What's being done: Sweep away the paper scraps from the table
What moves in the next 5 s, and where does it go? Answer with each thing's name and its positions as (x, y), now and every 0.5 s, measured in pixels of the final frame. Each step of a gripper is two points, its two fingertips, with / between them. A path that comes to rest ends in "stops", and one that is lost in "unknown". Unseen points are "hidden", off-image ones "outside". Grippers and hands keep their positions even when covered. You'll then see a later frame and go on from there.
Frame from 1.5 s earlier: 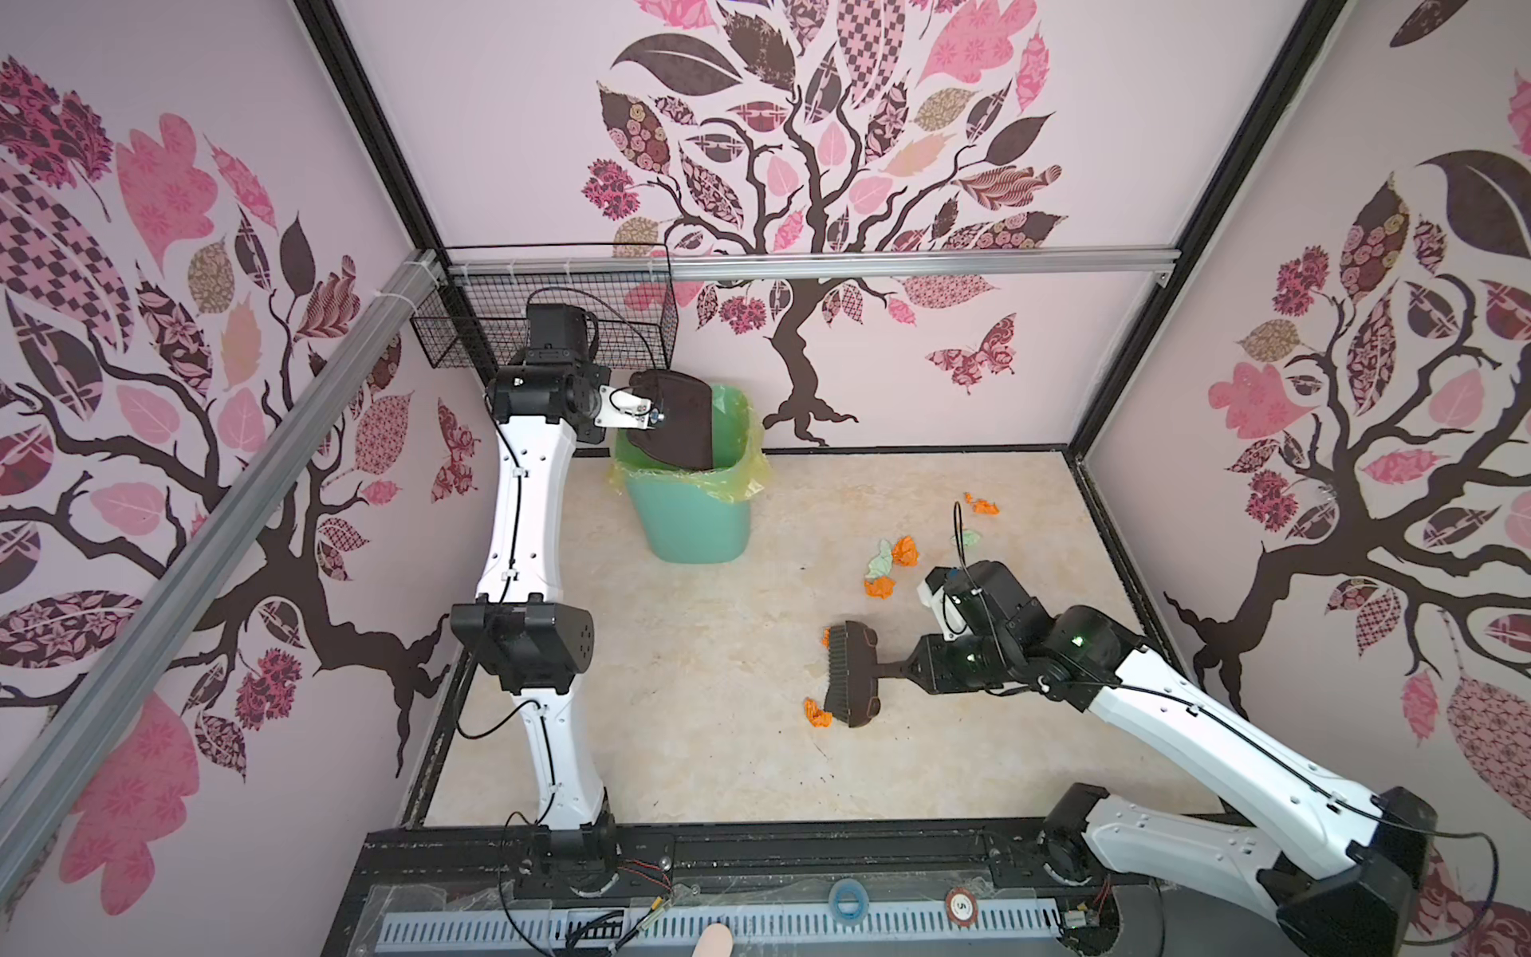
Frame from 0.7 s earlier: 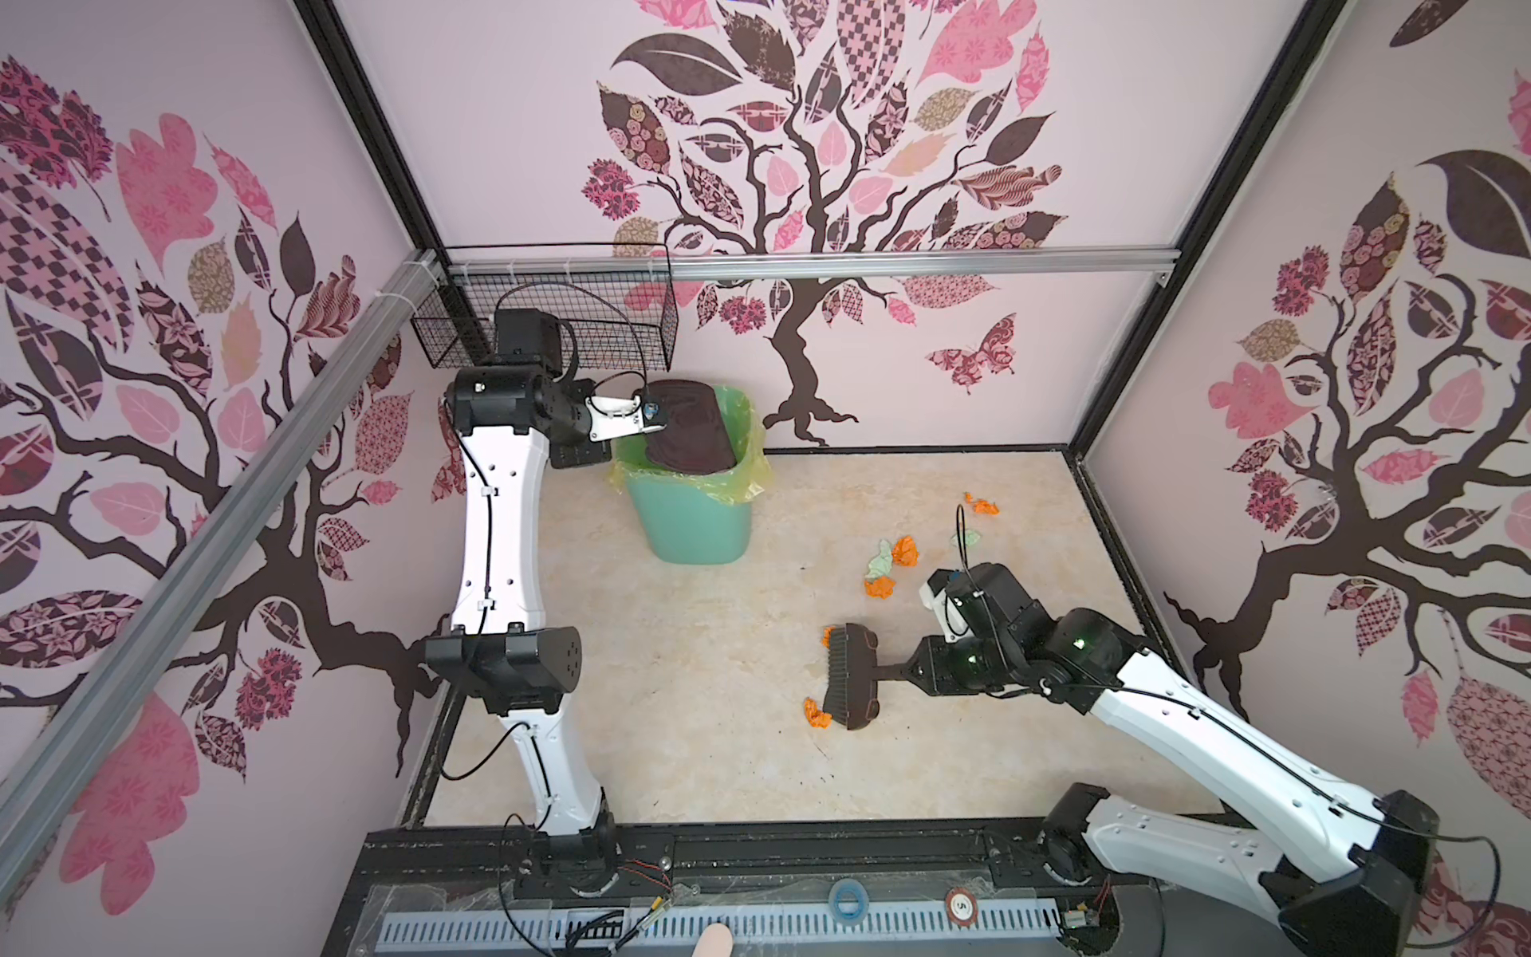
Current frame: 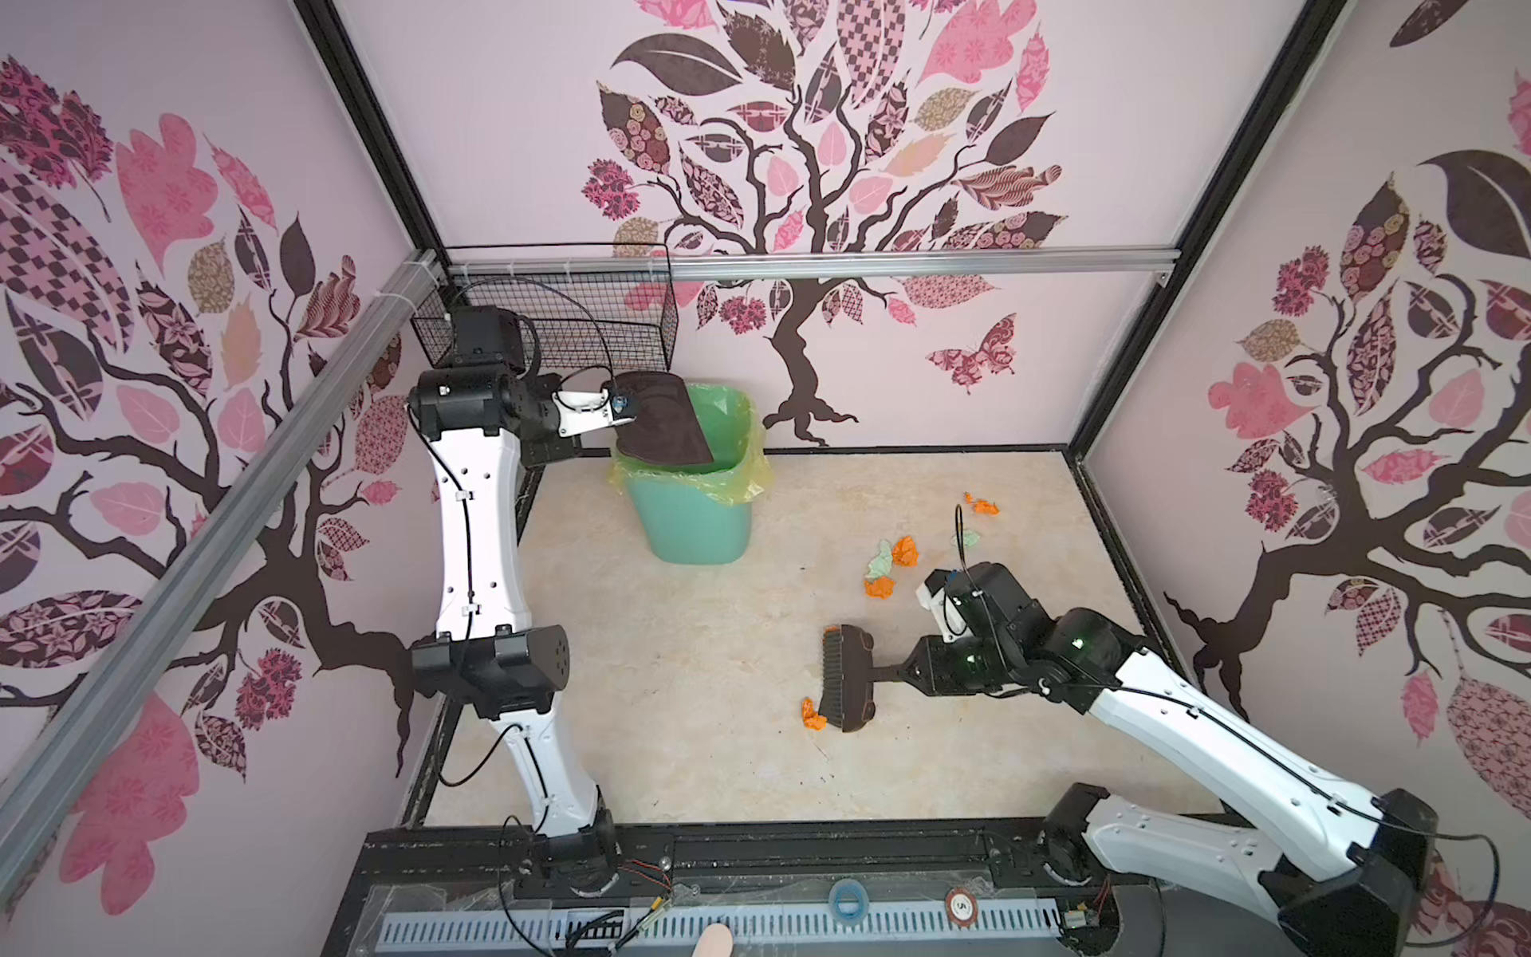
brown dustpan: (655, 416) (679, 525) (703, 633) (721, 707) (729, 727) (732, 722) stops
brown hand brush: (856, 675) (890, 597) (925, 520) (959, 467) (993, 450) (970, 476) (931, 526) (901, 562) (876, 562) (841, 576) (864, 625)
orange paper scrap: (981, 505) (981, 505) (981, 505) (981, 505) (981, 505) (981, 505) hidden hidden (893, 599) (895, 601) hidden
orange paper scrap: (904, 550) (904, 550) (904, 550) (904, 550) (904, 550) (904, 550) (904, 550) hidden (860, 591) (864, 596) hidden
orange paper scrap: (878, 586) (878, 586) (878, 586) (878, 586) (878, 586) (878, 586) (878, 586) (868, 599) (854, 617) (854, 617) hidden
green paper scrap: (878, 562) (878, 562) (878, 562) (878, 562) (878, 562) (878, 562) (876, 563) (858, 568) (835, 572) hidden hidden
green paper scrap: (966, 538) (966, 538) (966, 538) (966, 538) (966, 538) (966, 538) (956, 556) (929, 597) (911, 620) (911, 620) hidden
robot's left gripper: (567, 425)/(568, 427) (577, 450)/(578, 452) (614, 641)/(614, 643) (640, 753)/(640, 755) (648, 754)/(649, 756) (653, 741)/(653, 743) stops
robot's right gripper: (901, 674)/(913, 674) (902, 674)/(913, 674) (925, 593)/(939, 591) (996, 463)/(1010, 458) (1019, 442)/(1030, 435) (993, 478)/(1002, 470) (947, 522)/(954, 512) (899, 586)/(905, 574) (905, 514)/(912, 502) (841, 556)/(843, 544) (877, 603)/(878, 590)

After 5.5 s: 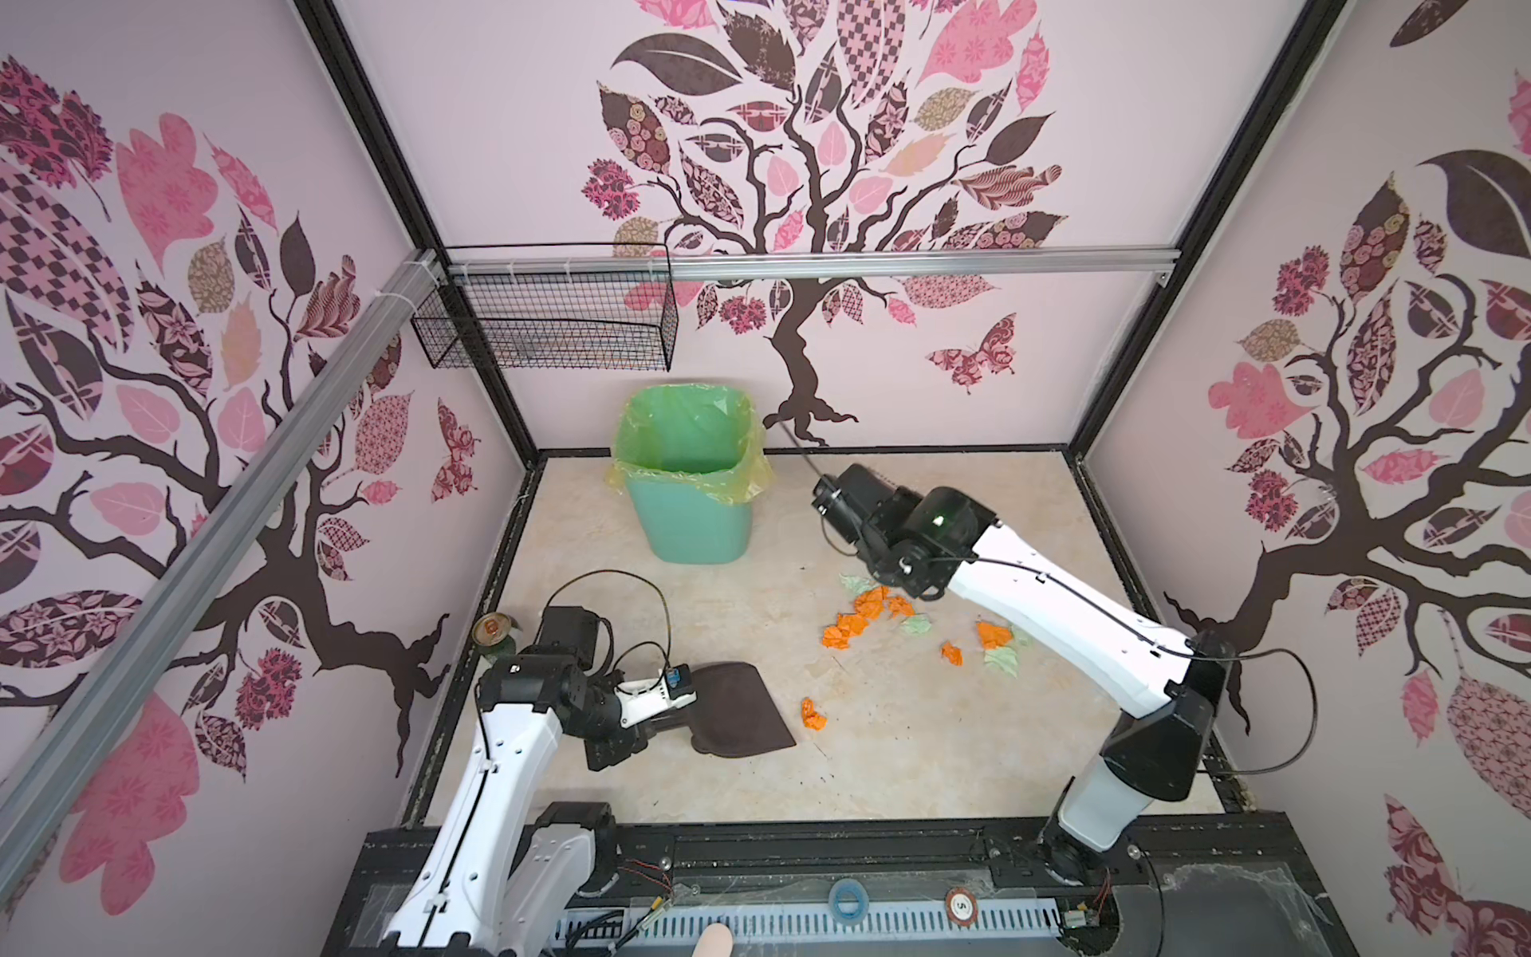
brown dustpan: (730, 711) (721, 722) (732, 734) (744, 726) (754, 715) (762, 707) stops
brown hand brush: (904, 565) (931, 560) (925, 580) (901, 599) (869, 622) (829, 646) (814, 654) (891, 646) (840, 672) (904, 611) (963, 562)
orange paper scrap: (899, 605) (899, 605) (899, 605) (877, 616) (843, 636) (799, 666) (768, 679) stops
orange paper scrap: (871, 601) (871, 601) (871, 601) (854, 608) (825, 625) (782, 650) (751, 658) stops
orange paper scrap: (852, 622) (852, 622) (852, 622) (835, 631) (811, 649) (782, 676) (758, 691) (759, 689) (761, 687) (752, 682) (744, 677)
orange paper scrap: (835, 636) (835, 636) (835, 636) (822, 648) (807, 667) (795, 694) (775, 715) (775, 713) (777, 713) (770, 709) (763, 705)
green paper scrap: (914, 624) (914, 624) (914, 624) (894, 635) (862, 655) (819, 686) (792, 703) (790, 701) (792, 699) (785, 695) (780, 691)
robot's left gripper: (649, 732)/(649, 734) (641, 746)/(641, 748) (650, 757)/(650, 759) (658, 734)/(658, 736) (674, 735)/(674, 737) (679, 728)/(680, 730) (683, 725)/(683, 727) stops
robot's right gripper: (901, 524)/(909, 512) (927, 545)/(937, 536) (924, 568)/(935, 561) (915, 584)/(926, 578) (871, 603)/(882, 595) (834, 632)/(845, 623) (820, 629)/(831, 621) (909, 635)/(922, 629) (852, 656)/(864, 649) (823, 626)/(836, 619) (986, 539)/(1001, 535)

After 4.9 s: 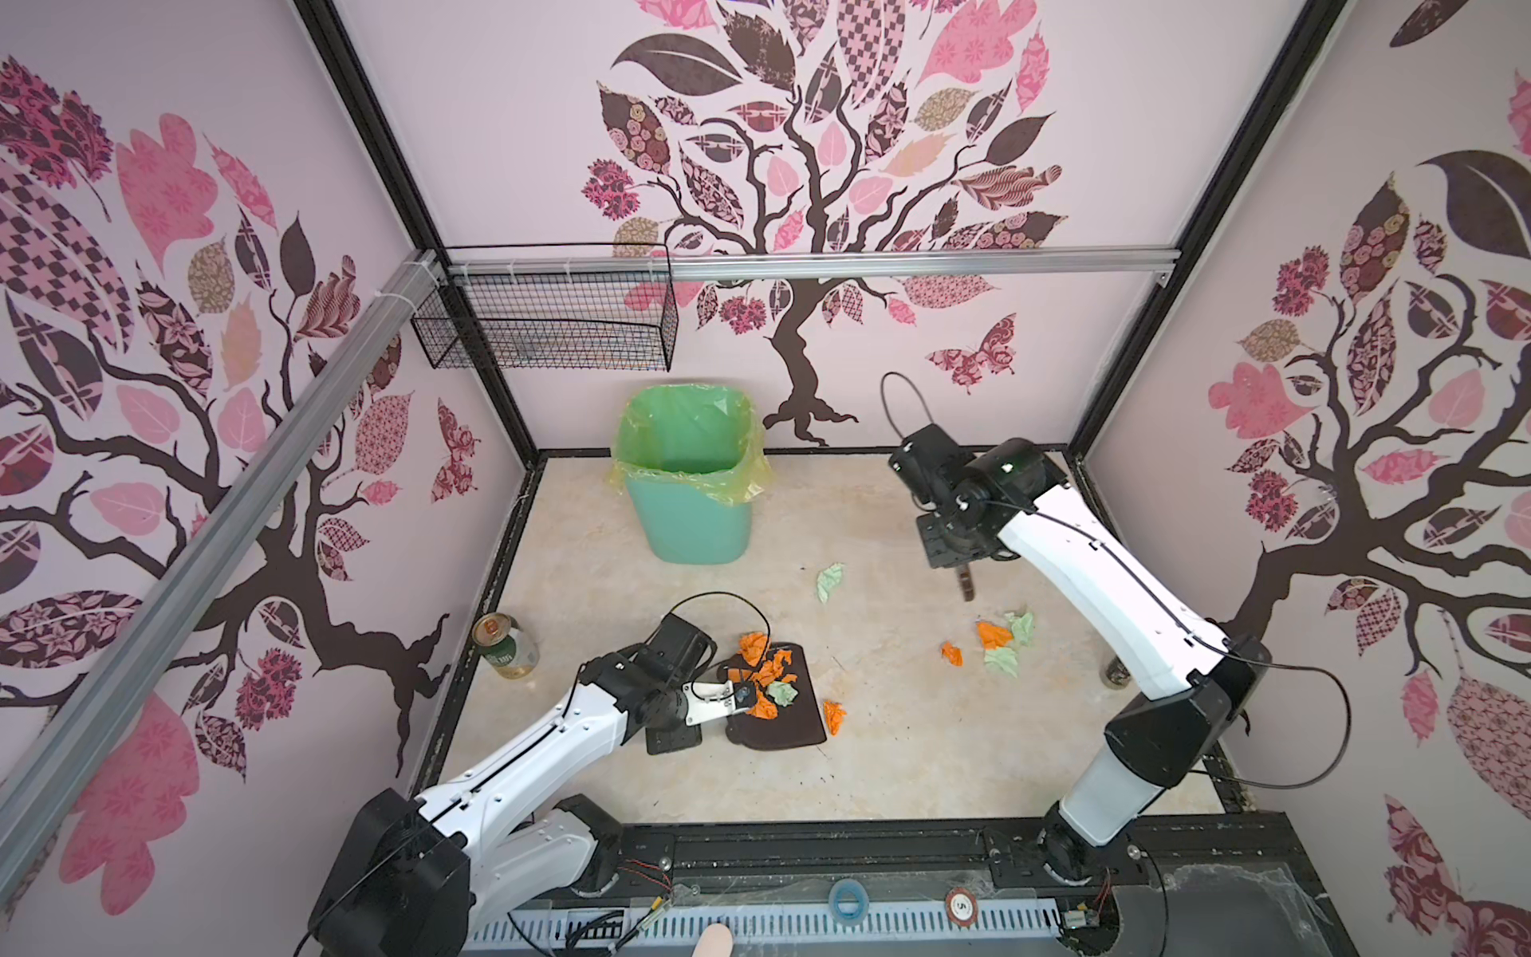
brown hand brush: (959, 557) (988, 591) (990, 617) (919, 627) (993, 612) (1050, 668) (1038, 701) (943, 675) (874, 612) (845, 539) (800, 582)
orange paper scrap: (950, 653) (950, 653) (941, 661) (907, 689) (904, 701) (904, 701) (904, 701) (902, 701) (868, 706) stops
orange paper scrap: (993, 634) (987, 638) (968, 648) (909, 672) (885, 684) (885, 684) (885, 684) (882, 685) (844, 691) stops
green paper scrap: (1019, 624) (1009, 627) (983, 632) (909, 644) (866, 656) (866, 656) (866, 656) (863, 655) (818, 648) stops
green paper scrap: (1000, 658) (999, 659) (998, 662) (998, 668) (1010, 675) (1031, 696) (1017, 699) (916, 678) (844, 663) stops
robot's right gripper: (954, 545)/(969, 541) (1028, 578)/(1041, 572) (974, 592)/(987, 585) (912, 607)/(924, 601) (981, 595)/(995, 590) (1021, 645)/(1035, 641) (1006, 680)/(1021, 675) (920, 653)/(934, 649) (880, 593)/(894, 588) (861, 527)/(868, 516) (804, 570)/(808, 558)

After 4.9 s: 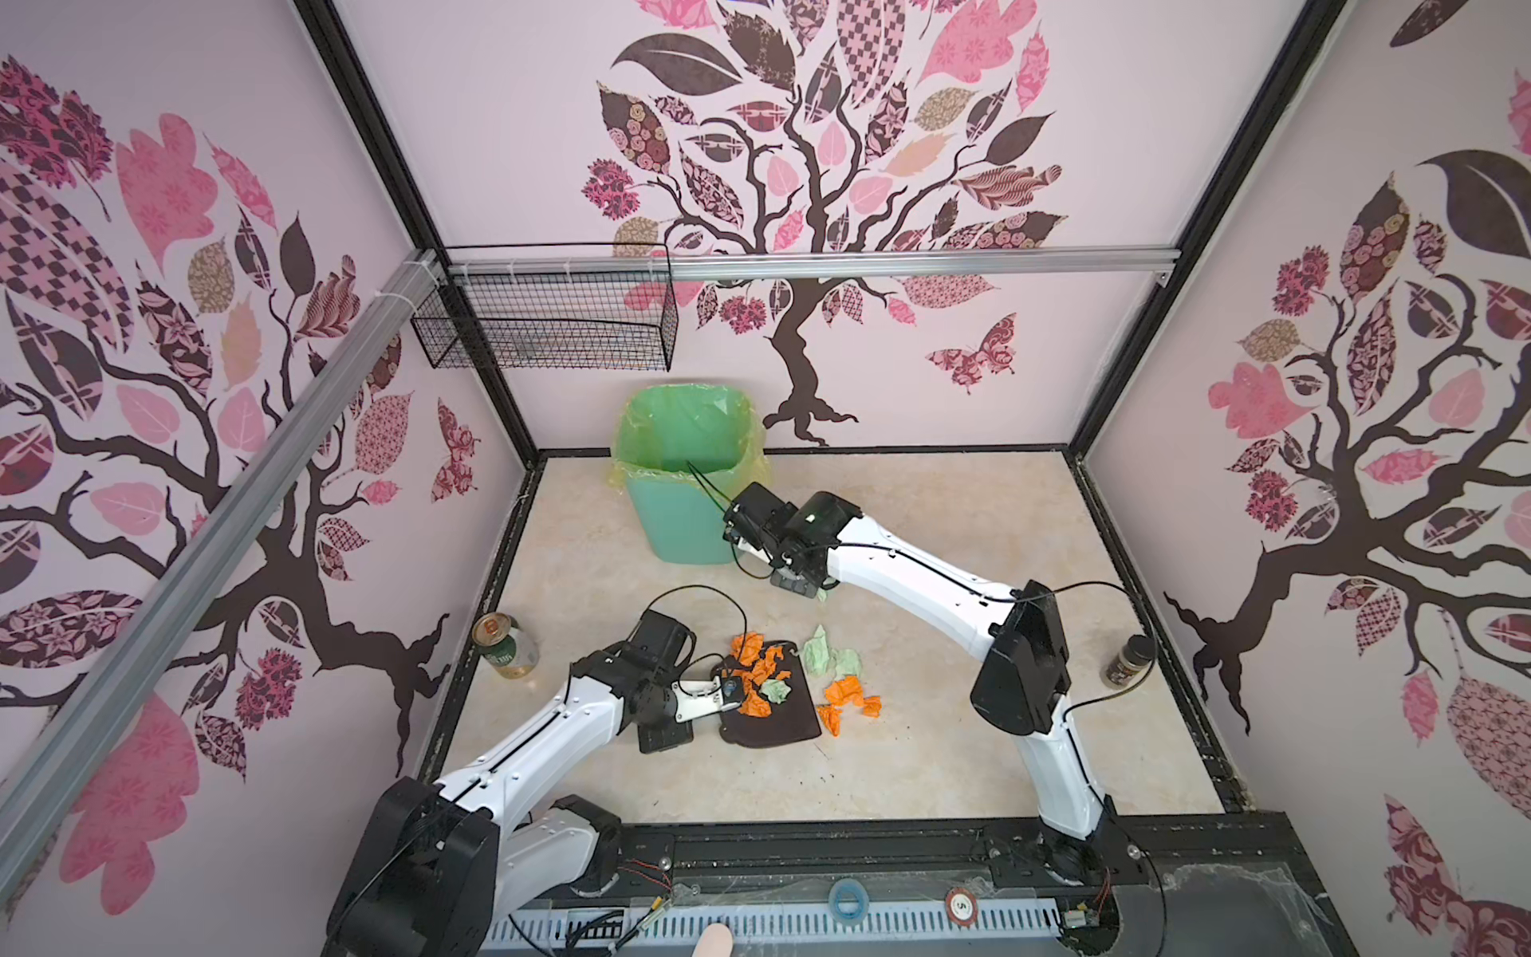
brown dustpan: (761, 694) (761, 694) (751, 672) (743, 664) (741, 668) (748, 680) stops
brown hand brush: (799, 577) (804, 605) (849, 603) (877, 613) (875, 616) stops
orange paper scrap: (765, 665) (765, 663) (754, 644) (747, 639) (766, 627) (778, 627) (780, 627) (780, 627) (780, 627) (791, 623) (800, 620)
orange paper scrap: (749, 646) (746, 646) (732, 627) (719, 623) (746, 615) (755, 613) (756, 612) (756, 612) (756, 612) (767, 609) (774, 608)
orange paper scrap: (744, 679) (744, 677) (732, 656) (734, 647) (750, 640) (757, 647) (758, 648) (758, 648) (758, 648) (767, 648) (774, 648)
orange paper scrap: (754, 703) (754, 703) (746, 682) (755, 669) (785, 665) (799, 665) (801, 665) stops
green paper scrap: (775, 689) (775, 689) (763, 668) (767, 655) (784, 644) (791, 646) (792, 646) stops
robot's left gripper: (684, 720)/(684, 721) (683, 719)/(683, 720) (678, 696)/(679, 698) (679, 689)/(679, 690) (680, 686)/(680, 688) (669, 728)/(670, 730) (674, 707)/(677, 723) (676, 717)/(677, 726) (675, 723)/(676, 732) (679, 719)/(680, 729) (681, 704)/(681, 706)
robot's right gripper: (807, 560)/(811, 547) (814, 592)/(819, 579) (865, 576)/(874, 564) (895, 595)/(905, 584) (889, 599)/(898, 588) (874, 591)/(884, 579) (878, 598)/(887, 587) (878, 603)/(888, 592) stops

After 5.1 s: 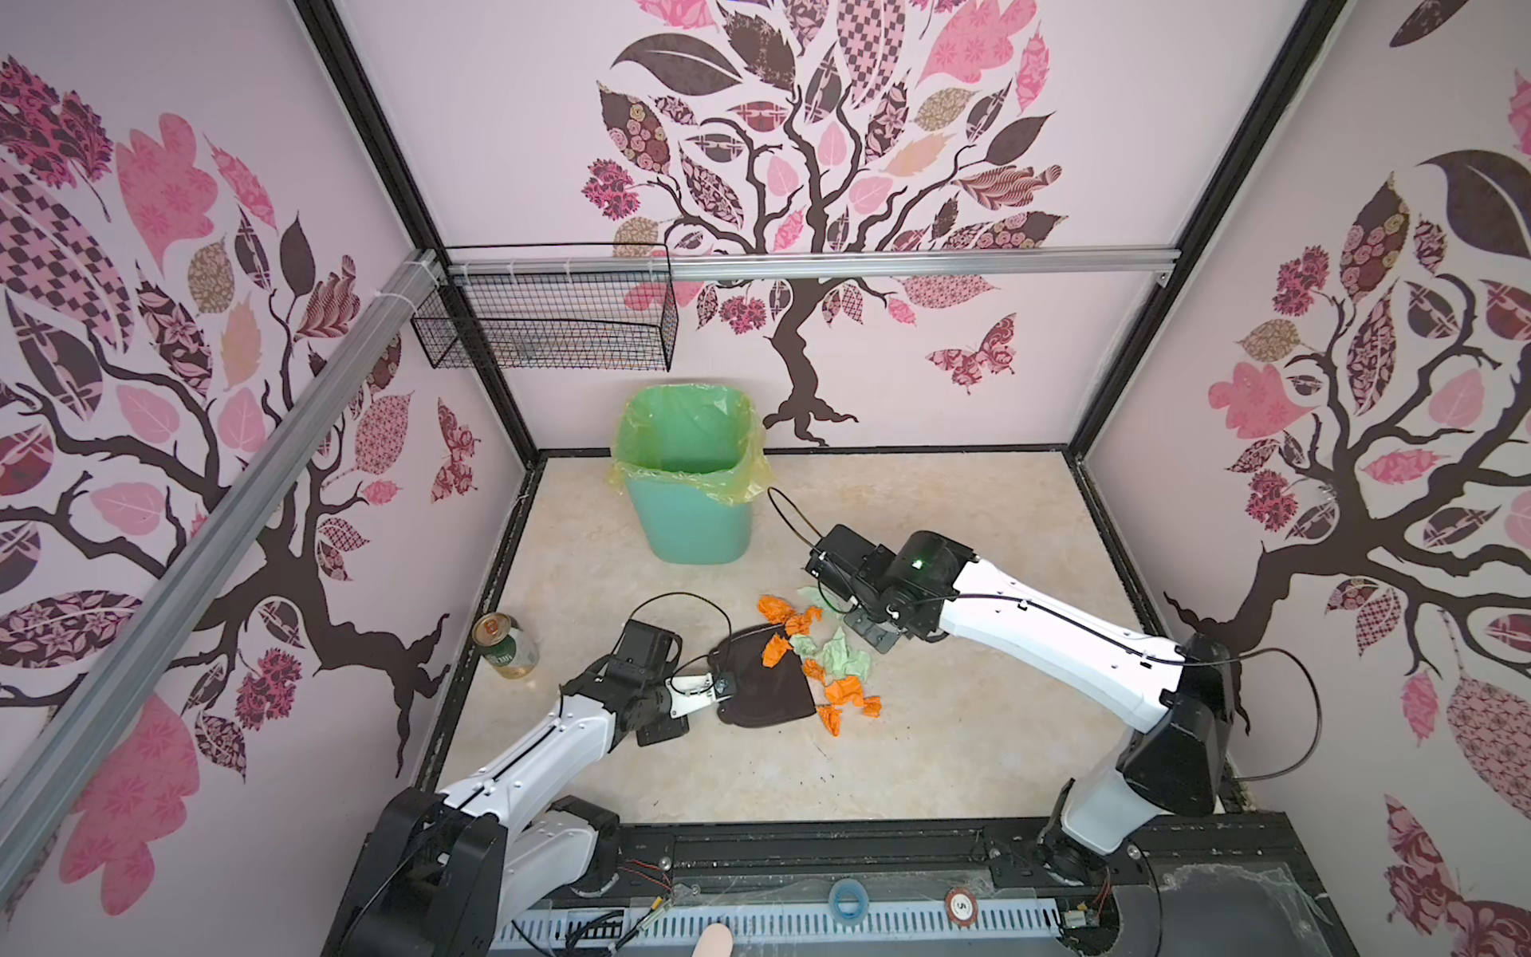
brown dustpan: (754, 677) (751, 682) (744, 671) (740, 660) (735, 653) (736, 651) (741, 651) (740, 620) (723, 563) (706, 498) (690, 446)
brown hand brush: (866, 622) (888, 574) (844, 583) (805, 599) (768, 624) (818, 585) (867, 584) (882, 593) (892, 599) (895, 609) (893, 620)
orange paper scrap: (801, 620) (799, 620) (786, 627) (771, 635) (744, 652) (741, 650) (748, 648) (745, 615) (730, 560) (713, 495) (696, 444)
orange paper scrap: (775, 608) (773, 608) (765, 612) (756, 617) (736, 640) (730, 650) (725, 655) (720, 623) (702, 567) (681, 501) (666, 447)
orange paper scrap: (775, 648) (768, 656) (755, 649) (743, 641) (739, 666) (745, 675) (755, 677) (752, 646) (738, 589) (721, 522) (703, 467)
orange paper scrap: (813, 668) (813, 668) (811, 677) (808, 688) (804, 716) stops
green paper scrap: (816, 603) (816, 603) (807, 618) (797, 635) (786, 668) (787, 669) (814, 659) stops
green paper scrap: (804, 646) (804, 646) (803, 652) (802, 659) (805, 680) stops
green paper scrap: (835, 651) (832, 651) (828, 658) (823, 666) (822, 683) stops
robot's left gripper: (680, 705)/(680, 706) (671, 706)/(672, 708) (655, 692)/(655, 694) (660, 679)/(661, 680) (661, 678)/(662, 679) (660, 677)/(661, 679) (665, 681)/(665, 682) (653, 647)/(654, 649) (640, 599)/(640, 600) (621, 532)/(621, 533) (596, 454)/(597, 456)
robot's right gripper: (881, 610)/(890, 599) (883, 567)/(892, 556) (853, 546)/(861, 536) (832, 571)/(841, 561) (779, 613)/(787, 602) (824, 567)/(835, 558) (888, 579)/(900, 571) (904, 585)/(916, 577) (909, 593)/(921, 585) (913, 606)/(925, 598) (911, 619)/(922, 611)

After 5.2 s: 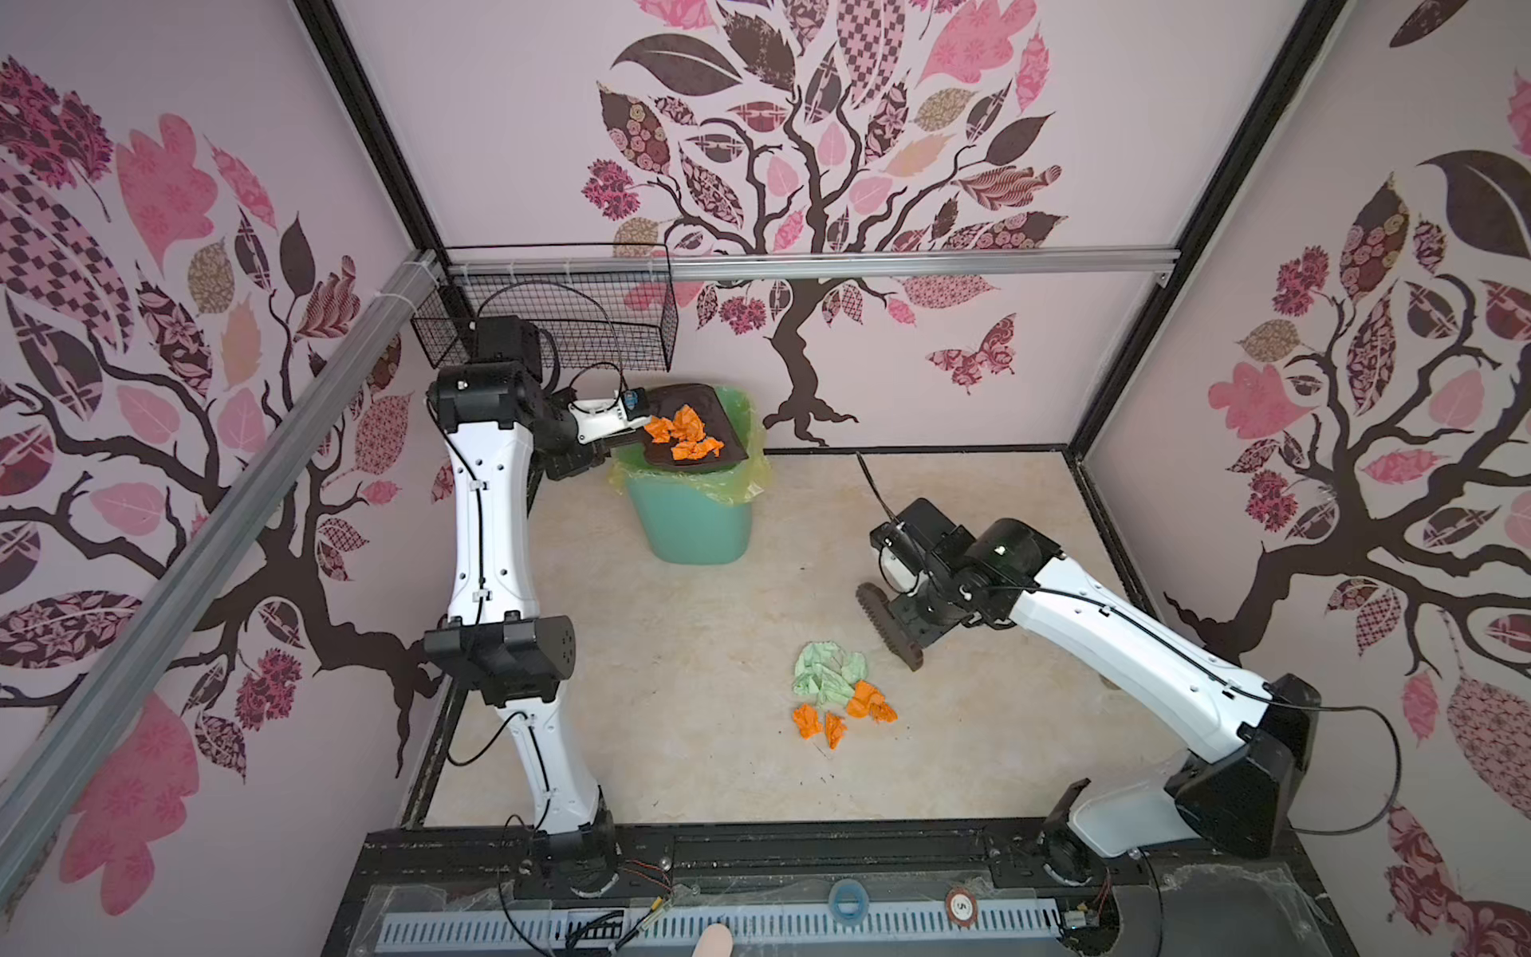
brown dustpan: (684, 428) (663, 424) (655, 416) (657, 415) (665, 407) (688, 555) (702, 685) (720, 720) (745, 716) (757, 703) (761, 703)
brown hand brush: (892, 624) (891, 629) (888, 626) (888, 624) (888, 624) (901, 629) (910, 637) (910, 652) (890, 668) (835, 672) (801, 670)
orange paper scrap: (804, 718) (804, 718) (804, 718) (804, 718) (804, 718) (804, 718) (804, 718) (804, 718) (799, 719) (784, 726) (768, 737)
orange paper scrap: (832, 730) (832, 730) (832, 730) (832, 730) (832, 730) (832, 730) (832, 730) (832, 730) (828, 732) (820, 748) (820, 782)
orange paper scrap: (883, 711) (883, 711) (883, 711) (883, 711) (883, 711) (883, 711) (883, 711) (883, 711) (873, 715) (847, 727) (828, 739)
orange paper scrap: (864, 699) (864, 699) (864, 699) (864, 699) (864, 699) (864, 699) (864, 699) (864, 699) (854, 702) (825, 713) (797, 727)
green paper scrap: (818, 658) (818, 658) (818, 658) (818, 658) (818, 658) (818, 658) (818, 658) (818, 658) (811, 661) (786, 672) (756, 684)
green paper scrap: (811, 684) (811, 684) (811, 684) (811, 684) (811, 684) (811, 684) (811, 684) (811, 684) (804, 685) (779, 688) (749, 691)
green paper scrap: (832, 687) (832, 687) (832, 687) (832, 687) (832, 687) (832, 687) (832, 687) (832, 687) (825, 688) (801, 693) (770, 699)
green paper scrap: (852, 665) (852, 665) (852, 665) (852, 665) (852, 665) (852, 665) (852, 665) (852, 665) (839, 666) (798, 662) (754, 646)
robot's left gripper: (593, 447)/(594, 448) (570, 429)/(571, 431) (578, 410)/(579, 411) (565, 424)/(566, 426) (563, 433)/(564, 435) (592, 603)/(593, 605) (623, 723)/(624, 725) (645, 737)/(645, 739) (664, 729)/(664, 731) (678, 717)/(678, 719) (681, 716)/(681, 717)
robot's right gripper: (911, 619)/(922, 611) (910, 626)/(921, 618) (908, 624)/(919, 617) (908, 624)/(919, 616) (909, 624)/(919, 616) (920, 619)/(931, 611) (921, 614)/(933, 607) (923, 629)/(936, 623) (893, 646)/(906, 639) (839, 654)/(851, 647) (814, 629)/(826, 621)

